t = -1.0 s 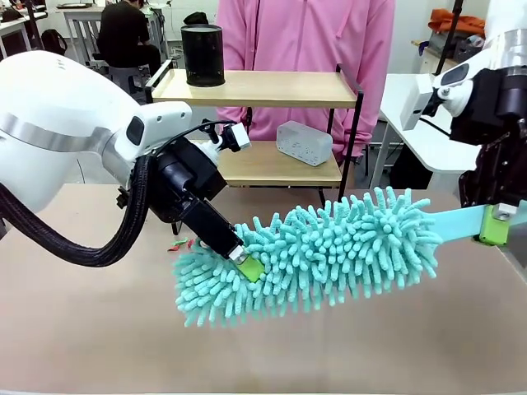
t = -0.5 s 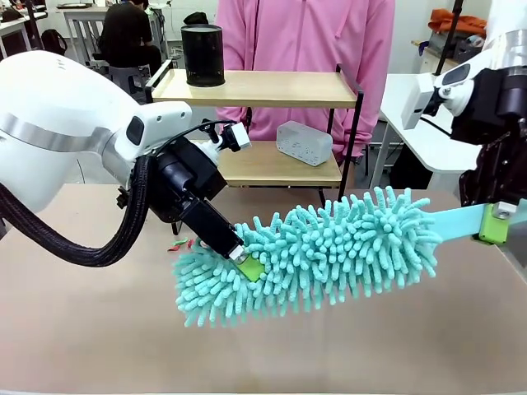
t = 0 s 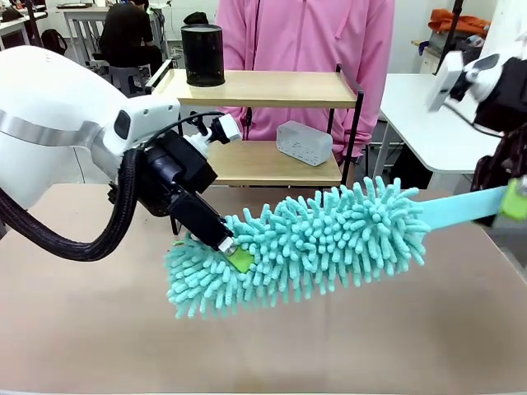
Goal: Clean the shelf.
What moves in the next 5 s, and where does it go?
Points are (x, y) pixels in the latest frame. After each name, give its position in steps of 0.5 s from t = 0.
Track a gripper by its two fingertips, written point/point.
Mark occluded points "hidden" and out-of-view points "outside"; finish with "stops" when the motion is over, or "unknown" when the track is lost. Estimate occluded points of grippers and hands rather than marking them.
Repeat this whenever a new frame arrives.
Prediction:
turquoise microfiber duster: (343, 246) (314, 232) (230, 178) (55, 67) (13, 67) (23, 103) (37, 141) (40, 148) (42, 146) (89, 102) (148, 49)
robot's left gripper: (254, 269)/(257, 269) (221, 263)/(226, 264) (165, 210)/(171, 213) outside/(8, 125) outside (15, 156)/(18, 164) (14, 157)/(17, 165) (15, 156)/(18, 164) outside/(16, 180) (5, 129)/(25, 173) (102, 142)/(114, 186)
robot's right gripper: (481, 222)/(512, 209) (506, 155)/outside (511, 154)/outside (508, 148)/outside (509, 149)/outside (509, 149)/outside (509, 149)/outside (509, 149)/outside (509, 149)/outside (503, 154)/outside (428, 192)/(446, 149)

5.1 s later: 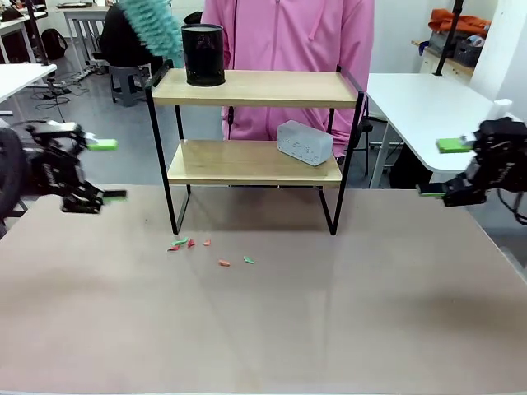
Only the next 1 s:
turquoise microfiber duster: (160, 38) (194, 46) (221, 53)
robot's left gripper: (123, 152)/(132, 196) (162, 179)/(166, 222) (161, 178)/(165, 221)
robot's right gripper: (415, 189)/(433, 146) (395, 194)/(408, 152) (397, 192)/(411, 150)

